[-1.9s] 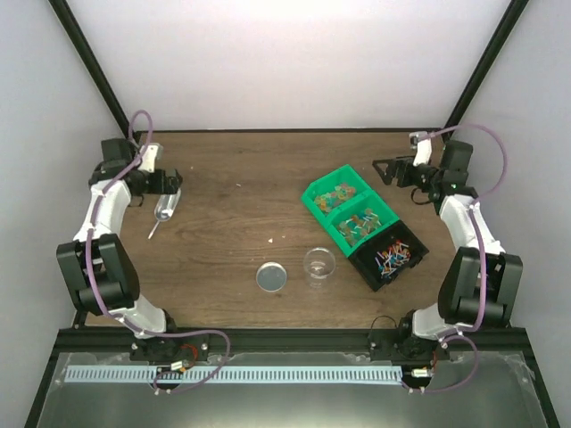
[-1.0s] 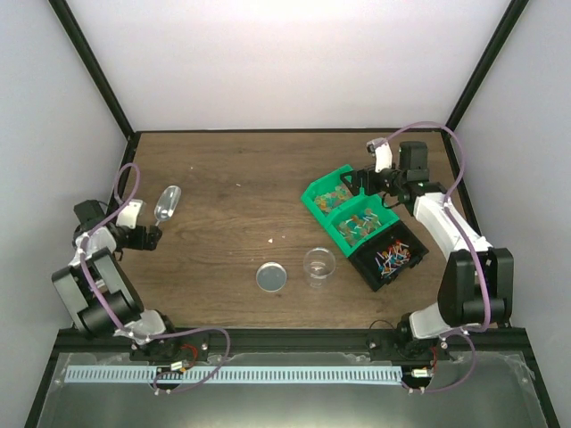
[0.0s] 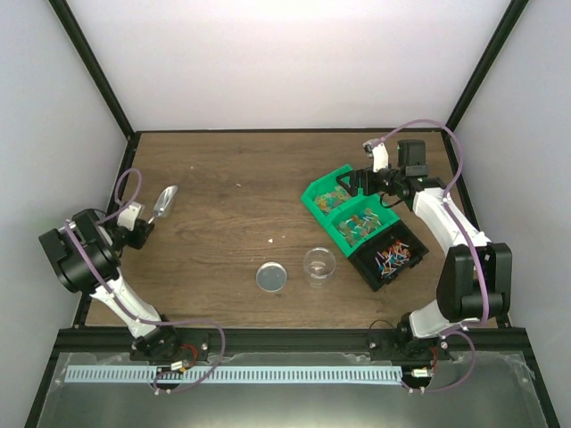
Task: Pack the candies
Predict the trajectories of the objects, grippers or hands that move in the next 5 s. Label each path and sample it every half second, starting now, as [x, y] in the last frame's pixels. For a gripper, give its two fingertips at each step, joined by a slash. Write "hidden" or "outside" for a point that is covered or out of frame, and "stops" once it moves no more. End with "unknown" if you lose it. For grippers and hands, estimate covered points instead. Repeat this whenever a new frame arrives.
metal scoop: [163, 204] [166, 204] [234, 196] [284, 214] [289, 214] [288, 216] [285, 216] [284, 212] [281, 194] [287, 192] [283, 201]
robot's left gripper: [144, 220]/[153, 224] [155, 223]/[157, 224] [217, 208]/[218, 212] [256, 220]/[257, 224] [262, 219]/[262, 223] [261, 210]/[264, 222] [268, 217]/[269, 223] [267, 216]/[267, 219] [265, 199]/[266, 201] [270, 195]/[271, 198] [267, 205]/[269, 207]
robot's right gripper: [337, 179]/[359, 172] [333, 180]/[353, 172] [322, 180]/[335, 175] [307, 198]/[315, 195] [306, 211]/[308, 211] [306, 212]/[306, 212] [305, 213]/[306, 213] [309, 208]/[315, 208] [362, 170]/[377, 167] [369, 205]/[386, 199] [367, 207]/[375, 202]

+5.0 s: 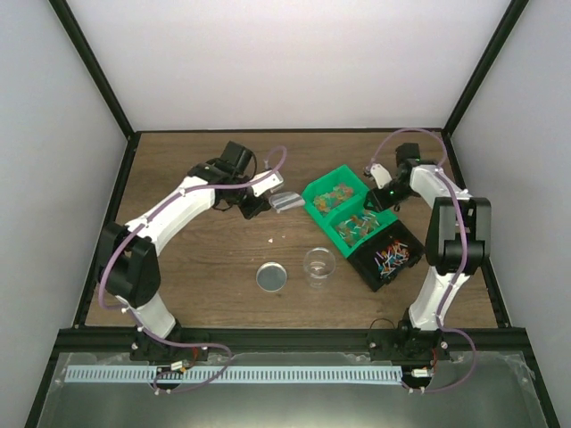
metal scoop: [283, 202] [279, 202] [284, 189] [295, 194] [296, 199] [296, 204] [288, 206] [283, 205] [289, 208] [296, 205] [297, 202]
green and black candy bins: [362, 227] [353, 220] [339, 196] [338, 195] [331, 197] [325, 199] [314, 201] [303, 205] stops
clear jar: [319, 267] [319, 267] [319, 267] [319, 267] [318, 268] [317, 270] [317, 271] [317, 271] [322, 278] stops
robot's left gripper: [267, 205]/[269, 207] [263, 206]/[264, 208] [268, 192]/[270, 194] [280, 196]/[281, 198] [284, 196]/[286, 198] [281, 201]/[282, 203] [275, 201]/[276, 203] [270, 205]/[270, 207] [281, 204]/[282, 206] [287, 206]/[288, 208] [286, 209]/[287, 210]
robot's right gripper: [366, 207]/[374, 203] [362, 195]/[364, 194] [348, 172]/[350, 171] [354, 168]/[368, 165] [345, 179]/[353, 177] [332, 188]/[339, 187] [322, 186]/[329, 185] [313, 189]/[318, 188] [314, 188]/[316, 188] stops

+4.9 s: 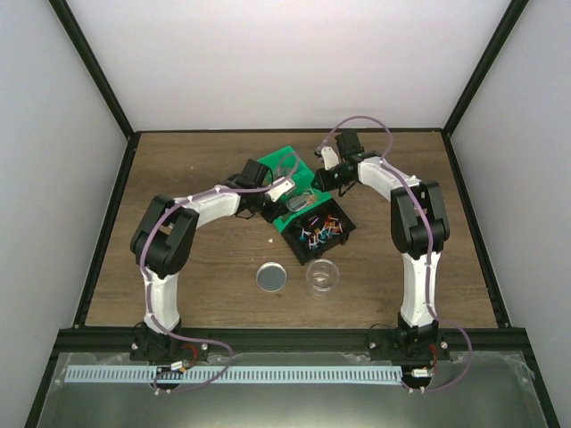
metal scoop: [297, 202] [295, 198] [292, 199] [288, 200] [282, 198] [278, 204] [274, 217] [270, 230] [277, 244] [287, 259] [294, 265]
robot's left gripper: [286, 209]/[287, 210] [282, 205]/[283, 207] [280, 206]/[281, 208] [273, 207]/[275, 208] [267, 204]/[268, 205] [264, 213]/[265, 215] [260, 215]/[261, 217] [251, 228]/[251, 230] [259, 252]/[259, 255] [269, 258]/[269, 260] [275, 261]/[274, 264]
robot's right gripper: [312, 186]/[314, 185] [312, 186]/[314, 185] [311, 186]/[313, 186] [310, 186]/[312, 186] [303, 186]/[319, 181] [309, 174]/[329, 164] [324, 182]/[342, 175] [329, 206]/[343, 200] [331, 217]/[344, 210] [331, 222]/[345, 214] [331, 223]/[345, 215]

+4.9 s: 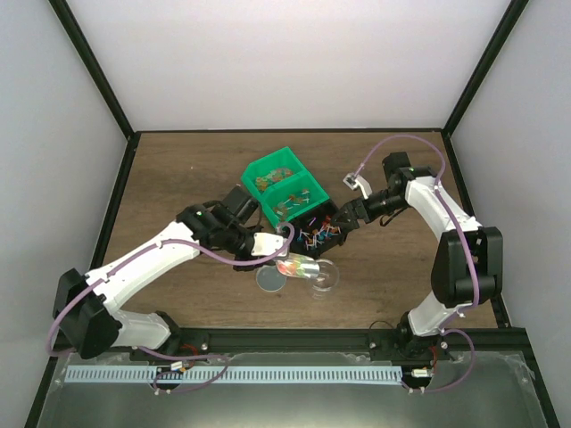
metal scoop: [294, 265] [295, 266] [298, 267] [298, 266] [298, 256] [278, 223] [270, 207] [273, 208] [277, 210] [283, 208] [289, 208]
robot's left gripper: [274, 261]/[274, 264] [277, 262]/[277, 265] [279, 260]/[278, 263] [281, 259]/[280, 262] [279, 251]/[279, 254] [250, 203]/[252, 206] [259, 205]/[260, 207] [263, 209]/[264, 212] [264, 206]/[266, 208] [274, 207]/[275, 209] [277, 211]/[278, 213]
robot's right gripper: [331, 223]/[345, 216] [331, 222]/[345, 215] [331, 223]/[345, 216] [331, 224]/[345, 217] [330, 215]/[345, 208] [324, 193]/[340, 190] [309, 192]/[325, 189] [306, 193]/[318, 191] [305, 195]/[314, 193] stops

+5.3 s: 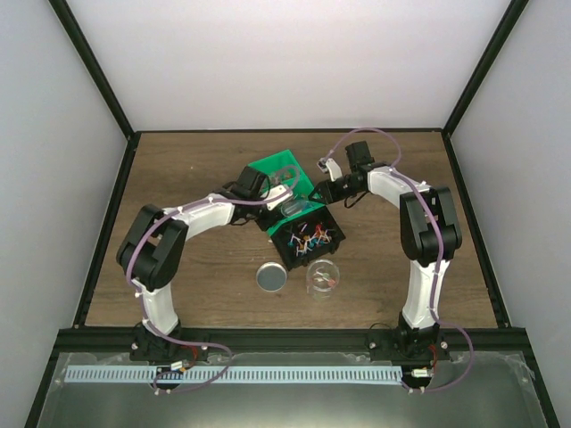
metal scoop: [292, 209] [287, 211] [279, 205] [271, 204] [272, 232] [285, 253] [293, 263] [298, 268] [299, 269] [295, 250] [279, 218]
robot's left gripper: [281, 215]/[282, 217] [275, 220]/[277, 222] [264, 212]/[265, 214] [254, 211]/[255, 214] [252, 234]/[253, 237] [265, 255]/[265, 258] [274, 258]/[273, 261] [279, 260]/[279, 262] [282, 259]/[281, 262] [277, 253]/[277, 255] [258, 202]/[259, 205]
robot's right gripper: [309, 199]/[314, 197] [308, 201]/[313, 199] [309, 201]/[315, 199] [306, 200]/[317, 196] [307, 194]/[325, 187] [319, 186]/[339, 179] [320, 187]/[340, 181] [319, 188]/[338, 181] [318, 188]/[337, 181] [319, 192]/[337, 186] [320, 196]/[338, 190]

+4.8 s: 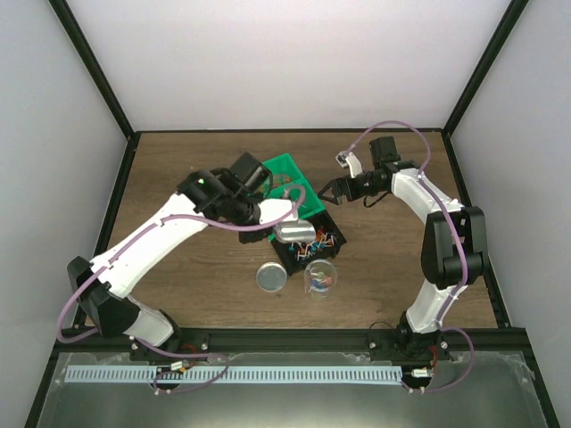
metal scoop: [291, 232] [267, 204] [266, 213] [270, 217] [280, 213] [287, 210] [288, 209] [278, 210] [265, 213] [272, 219] [285, 216]
robot's left gripper: [273, 229]/[273, 232] [251, 203]/[252, 206] [253, 207]/[254, 210] [262, 213]/[264, 215] [270, 209]/[272, 211] [281, 208]/[282, 210] [278, 212]/[279, 214] [266, 212]/[267, 214] [249, 212]/[249, 214] [260, 215]/[260, 217] [270, 215]/[270, 217]
robot's right gripper: [320, 196]/[337, 189] [319, 192]/[335, 187] [311, 197]/[323, 195] [309, 196]/[317, 194] [308, 196]/[312, 195] [308, 197]/[311, 196] stops

